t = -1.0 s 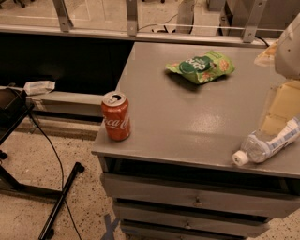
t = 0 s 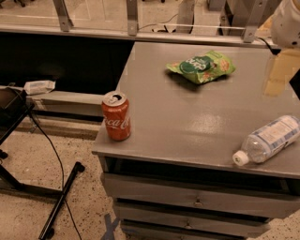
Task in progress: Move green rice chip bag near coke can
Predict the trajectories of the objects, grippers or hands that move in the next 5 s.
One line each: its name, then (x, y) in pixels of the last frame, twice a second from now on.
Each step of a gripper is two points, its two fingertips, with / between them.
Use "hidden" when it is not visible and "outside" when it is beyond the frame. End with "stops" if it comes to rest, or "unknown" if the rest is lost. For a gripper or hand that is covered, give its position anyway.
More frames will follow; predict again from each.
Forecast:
green rice chip bag: (202, 67) (202, 67) (202, 67) (202, 67) (202, 67) (202, 67) (202, 67) (202, 67) (202, 67) (212, 69) (213, 73)
robot gripper: (254, 35)/(270, 96) (254, 19)/(267, 78) (251, 15)/(265, 73) (240, 25)/(259, 78) (222, 36)/(245, 88) (202, 42)/(223, 94) (187, 44)/(208, 95) (182, 48)/(200, 91) (182, 61)/(191, 84) (194, 67)/(199, 82) (194, 69)/(198, 81)

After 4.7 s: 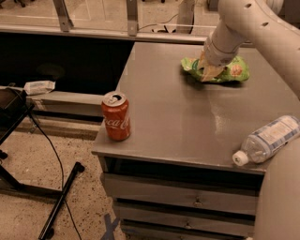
green rice chip bag: (216, 70) (212, 74) (207, 79) (201, 84) (193, 93) (186, 100) (184, 105) (177, 110) (173, 113) stops
robot gripper: (198, 68)/(202, 81) (192, 70)/(196, 81) (187, 72)/(190, 82) (180, 77)/(184, 86) (172, 89)/(177, 98) (165, 98)/(171, 107) (164, 101)/(169, 112) (158, 106)/(164, 117) (150, 101)/(168, 128) (148, 88)/(184, 139) (174, 72)/(218, 134)

